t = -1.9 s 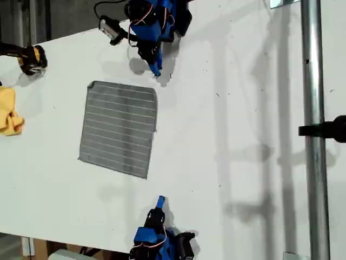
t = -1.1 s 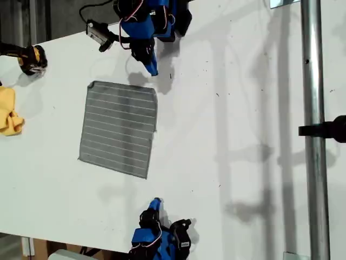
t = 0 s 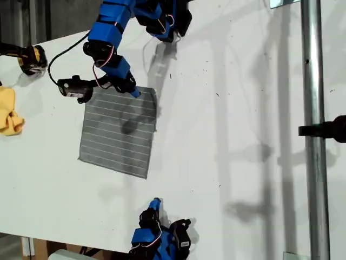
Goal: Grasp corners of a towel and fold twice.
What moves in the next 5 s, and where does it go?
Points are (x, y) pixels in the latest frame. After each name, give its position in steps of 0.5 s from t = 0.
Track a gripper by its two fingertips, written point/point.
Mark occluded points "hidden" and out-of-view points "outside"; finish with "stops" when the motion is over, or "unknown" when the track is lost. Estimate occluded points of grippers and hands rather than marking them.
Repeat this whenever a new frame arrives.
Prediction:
robot's left gripper: (158, 196)/(158, 197) (158, 196)/(158, 197) (158, 196)/(158, 197) (158, 196)/(158, 197) (158, 196)/(158, 197) (158, 196)/(158, 197) (157, 196)/(157, 197) (157, 196)/(157, 197) (151, 198)/(151, 198) (138, 186)/(138, 186) (128, 174)/(127, 174)
robot's right gripper: (133, 91)/(133, 91) (133, 88)/(134, 90) (132, 86)/(139, 97) (135, 91)/(142, 104) (143, 90)/(150, 102) (143, 89)/(150, 100) (145, 89)/(150, 97) (145, 91)/(145, 91) (145, 92)/(145, 92) (146, 94)/(146, 94) (147, 94)/(147, 94)

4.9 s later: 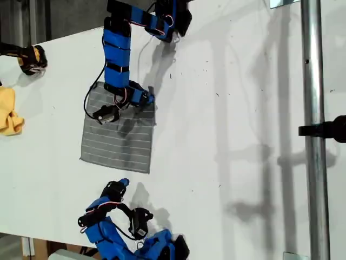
gray striped towel: (118, 128) (118, 128) (118, 128) (118, 128) (118, 128) (118, 128) (117, 128) (124, 128) (136, 133) (131, 130) (122, 122)
robot's left gripper: (128, 175)/(128, 176) (129, 171)/(123, 178) (129, 171)/(119, 180) (140, 170)/(131, 179) (142, 170)/(134, 179) (142, 170)/(135, 178) (143, 169)/(143, 169) (144, 167)/(144, 167) (151, 177)/(151, 177) (126, 172)/(126, 172) (111, 161)/(111, 161)
robot's right gripper: (147, 94)/(147, 94) (147, 95)/(147, 95) (147, 95)/(147, 95) (145, 95)/(146, 95) (145, 95)/(146, 95) (144, 95)/(145, 95) (144, 95)/(145, 95) (147, 95)/(147, 95) (160, 94)/(160, 94) (132, 89)/(132, 89) (111, 80)/(111, 80)

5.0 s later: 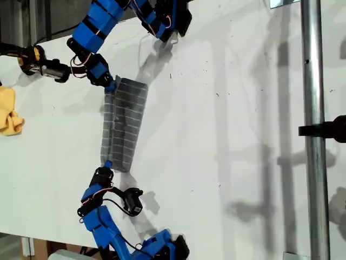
robot's left gripper: (111, 161)/(111, 161) (108, 157)/(108, 157) (119, 165)/(118, 165) (121, 164)/(120, 164) (124, 167)/(121, 173) (107, 176)/(103, 189) (122, 193)/(121, 199) (141, 197)/(141, 199) (156, 187)/(155, 188) stops
robot's right gripper: (111, 80)/(111, 80) (109, 77)/(109, 77) (125, 78)/(125, 78) (137, 79)/(137, 79) (140, 78)/(140, 81) (126, 61)/(125, 80) (132, 55)/(126, 71) (150, 61)/(145, 74) (149, 62)/(143, 79) (139, 65)/(133, 82) (138, 76)/(133, 93)

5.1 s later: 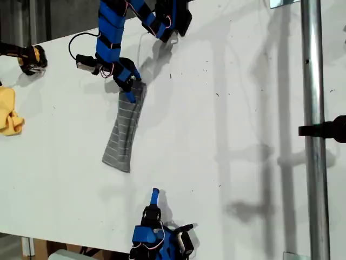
gray striped towel: (125, 125) (124, 127) (126, 121) (135, 107) (139, 102) (135, 110) (132, 116) stops
robot's left gripper: (158, 188)/(158, 189) (158, 188)/(158, 189) (158, 189)/(157, 190) (158, 189)/(157, 190) (158, 189)/(158, 190) (158, 189)/(158, 190) (158, 189)/(158, 190) (158, 189)/(158, 190) (158, 189)/(158, 190) (159, 189)/(159, 189) (163, 195)/(163, 196)
robot's right gripper: (138, 77)/(133, 94) (134, 83)/(132, 96) (132, 82)/(132, 83) (141, 58)/(141, 59) (136, 74)/(136, 75) (127, 103)/(127, 103) (127, 116)/(127, 117) (117, 120)/(113, 135) (104, 92)/(103, 94) (149, 70)/(149, 70) (161, 67)/(160, 69)

